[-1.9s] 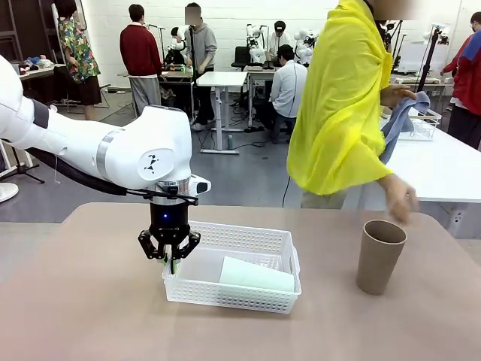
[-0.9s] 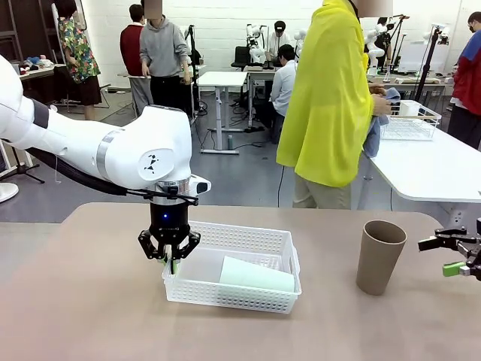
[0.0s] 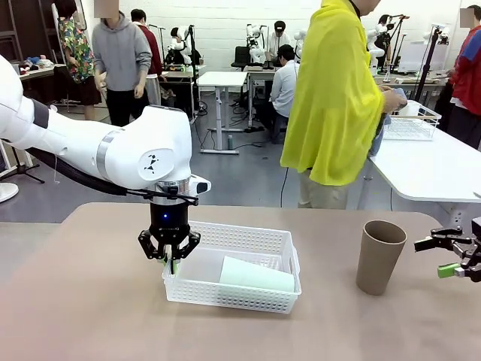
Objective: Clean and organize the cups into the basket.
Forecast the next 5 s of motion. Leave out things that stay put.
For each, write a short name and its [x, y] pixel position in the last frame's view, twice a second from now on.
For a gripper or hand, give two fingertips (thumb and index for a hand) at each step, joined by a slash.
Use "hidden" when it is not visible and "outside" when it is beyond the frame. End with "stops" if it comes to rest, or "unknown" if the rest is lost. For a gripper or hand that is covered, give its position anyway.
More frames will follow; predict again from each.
brown cup: [380, 257] [380, 257] [380, 257] [380, 257] [377, 256] [372, 255] [371, 251] [385, 220] [415, 155] [400, 159] [330, 172]
brown cup: hidden hidden hidden hidden hidden [395, 87] [388, 90] [384, 90] [384, 92] [385, 93] hidden
blue cloth: [385, 122] [391, 122] [401, 117] [396, 120] [400, 120] [407, 103] [400, 99] stops
right gripper: [415, 247]/[438, 272] [409, 252]/[426, 278] [391, 253]/[404, 278] [380, 250]/[391, 275] [371, 249]/[380, 274] [366, 251]/[373, 274] [365, 251]/[368, 270] [378, 223]/[382, 239] [403, 160]/[412, 173] [390, 164]/[396, 177] [331, 180]/[332, 194]
hand on the left: [401, 95]/[407, 101] [399, 93]/[401, 100] [404, 81]/[402, 92] [403, 83]/[400, 92] [402, 80]/[405, 89] [401, 71]/[407, 80] outside outside outside outside outside
hand on the right: [389, 87]/[395, 92] [399, 88]/[410, 94] outside outside outside outside outside outside outside outside outside

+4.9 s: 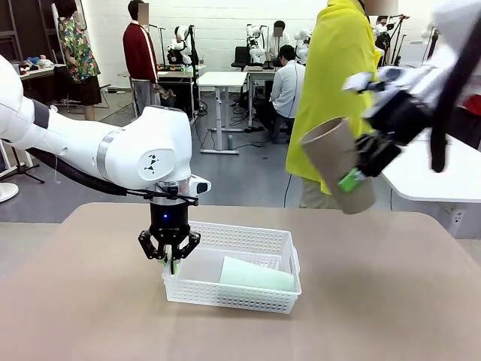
brown cup: [340, 165] [293, 199] [278, 207] [270, 207] [257, 220] [253, 235] [252, 248] [251, 258] [253, 255] stops
blue cloth: [400, 98] [399, 103] [398, 105] [397, 107] [397, 115] hidden hidden hidden hidden [402, 120] [408, 120]
right gripper: [338, 174]/[340, 187] [300, 203]/[300, 219] [286, 209]/[285, 225] [279, 210]/[277, 226] [265, 222]/[264, 239] [260, 238]/[259, 255] [258, 247]/[256, 264] [256, 252]/[254, 269] [265, 232]/[263, 254] [314, 201]/[316, 225] [381, 211]/[400, 239]

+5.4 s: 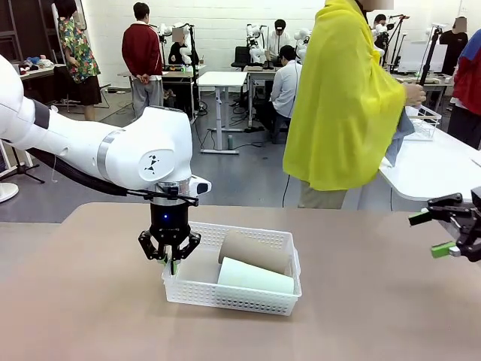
brown cup: hidden hidden [402, 140] [378, 214] [367, 253] stops
blue cloth: [398, 132] [401, 129] [402, 126] [397, 130] [395, 134] [392, 129] [387, 121] [383, 120] [390, 119] [405, 124] [412, 125]
right gripper: [410, 221]/[432, 253] [416, 228]/[440, 260] [422, 233]/[448, 266] [423, 233]/[449, 266] [421, 235]/[446, 268] [412, 239]/[435, 270] [400, 244]/[417, 272] [393, 243]/[408, 270] [387, 242]/[400, 270] [373, 245]/[382, 274] [365, 247]/[374, 274]
hand on the left: [419, 86]/[425, 92] [414, 105]/[422, 111] [406, 128]/[416, 138] [378, 185]/[374, 214] [364, 222]/[348, 257] [380, 185]/[372, 207] [401, 124]/[405, 130] [396, 116]/[398, 122] [409, 111]/[411, 118] [432, 100]/[435, 106] [449, 78]/[453, 84]
hand on the right: outside outside [402, 85]/[410, 98] [405, 91]/[410, 103] [407, 93]/[411, 107] [403, 90]/[407, 102] [394, 85]/[399, 94] [391, 85]/[397, 93] [398, 85]/[405, 88] [406, 86]/[412, 86] [406, 80]/[403, 89]

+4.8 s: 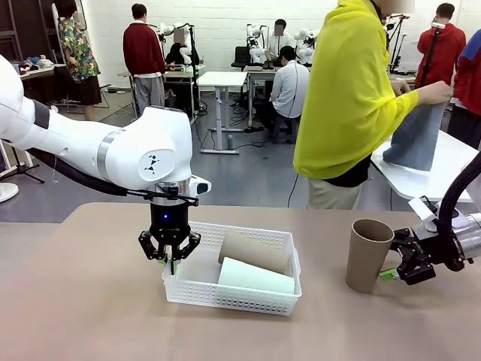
brown cup: [368, 255] [363, 252] [358, 251] [354, 250] [358, 232] [364, 209] [391, 160] [382, 162] [343, 168] [305, 197] [281, 214]
blue cloth: [415, 131] [407, 117] hidden hidden hidden hidden hidden hidden [438, 162] stops
right gripper: [368, 248]/[377, 277] [361, 244]/[369, 270] [355, 246]/[360, 269] [348, 250]/[351, 269] [350, 234]/[353, 252] [354, 213]/[358, 229] [376, 168]/[381, 182] [369, 171]/[374, 184] [341, 178]/[343, 193] [310, 204]/[310, 220] [289, 218]/[288, 236]
hand on the left: [449, 86]/[452, 92] [449, 68]/[453, 73] [458, 93]/[463, 98] [470, 128]/[476, 134] outside outside outside outside outside outside [449, 159]/[446, 167]
hand on the right: [408, 85]/[406, 94] [403, 72]/[400, 81] outside outside outside outside outside outside outside outside outside

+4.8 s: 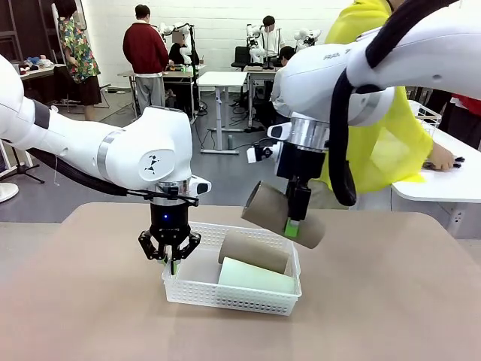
brown cup: [283, 215] [278, 213] [270, 214] [255, 227] [254, 235] [254, 238] [254, 243] [260, 248] stops
right gripper: [291, 219]/[290, 236] [287, 218]/[286, 235] [278, 219]/[276, 235] [262, 231]/[260, 249] [260, 240]/[258, 257] [260, 243]/[258, 260] [260, 244]/[258, 263] [260, 236]/[257, 261] [262, 227]/[260, 251] [318, 205]/[330, 232] [352, 212]/[369, 242]
hand on the left: [452, 159]/[449, 168] [444, 158]/[441, 166] [408, 160]/[405, 168] outside outside outside [368, 202]/[362, 205] [368, 202]/[362, 205] [369, 202]/[363, 205] outside outside

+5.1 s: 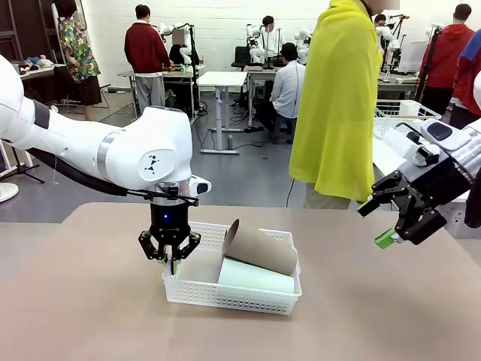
white plastic basket: [232, 269] [232, 269] [232, 269] [232, 269] [232, 269] [232, 269] [229, 266] [208, 251] [165, 239] [147, 237] [116, 231]
mint green cup: [256, 279] [256, 279] [256, 279] [256, 279] [256, 279] [256, 279] [253, 276] [231, 263] [187, 252] [170, 250] [139, 245]
brown cup: [256, 254] [256, 254] [256, 254] [256, 254] [256, 254] [256, 254] [253, 252] [243, 242] hidden hidden hidden
brown cup: [260, 248] [260, 248] [260, 248] [260, 248] [260, 248] [260, 248] [257, 246] [237, 234] [195, 224] [177, 221] [148, 217]
left gripper: [167, 272]/[174, 274] [167, 272]/[174, 274] [167, 272]/[174, 274] [167, 272]/[174, 274] [167, 272]/[174, 274] [167, 272]/[174, 274] [164, 268]/[171, 271] [145, 254]/[152, 256] [103, 243]/[110, 245] [84, 243]/[91, 245] [50, 233]/[58, 236]
right gripper: [359, 213]/[377, 244] [358, 213]/[377, 244] [445, 185]/[470, 216] [476, 184]/[479, 215] [476, 183]/[479, 214] [476, 183]/[479, 214] [476, 183]/[479, 214] outside outside outside outside

